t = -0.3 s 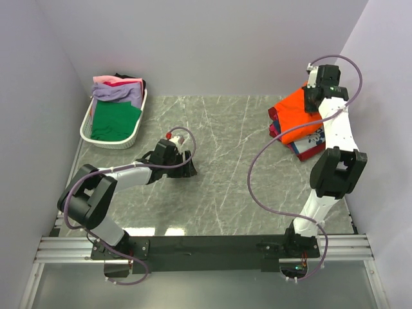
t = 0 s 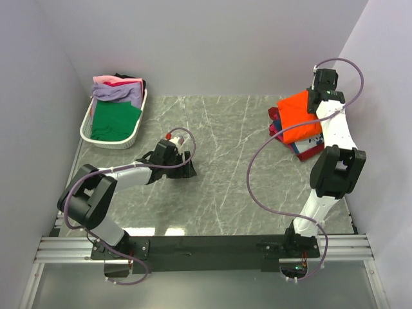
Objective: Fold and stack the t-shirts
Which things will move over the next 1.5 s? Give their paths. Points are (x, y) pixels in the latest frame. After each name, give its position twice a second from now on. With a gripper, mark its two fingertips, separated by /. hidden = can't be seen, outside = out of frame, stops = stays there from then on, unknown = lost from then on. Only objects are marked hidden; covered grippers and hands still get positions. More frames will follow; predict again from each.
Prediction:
robot's left gripper: (183, 174)/(196, 174) (182, 173)/(195, 173) (175, 158)/(190, 157) (168, 154)/(184, 153)
robot's right gripper: (315, 111)/(319, 111) (311, 111)/(331, 113) (293, 112)/(315, 116) (251, 140)/(271, 141)

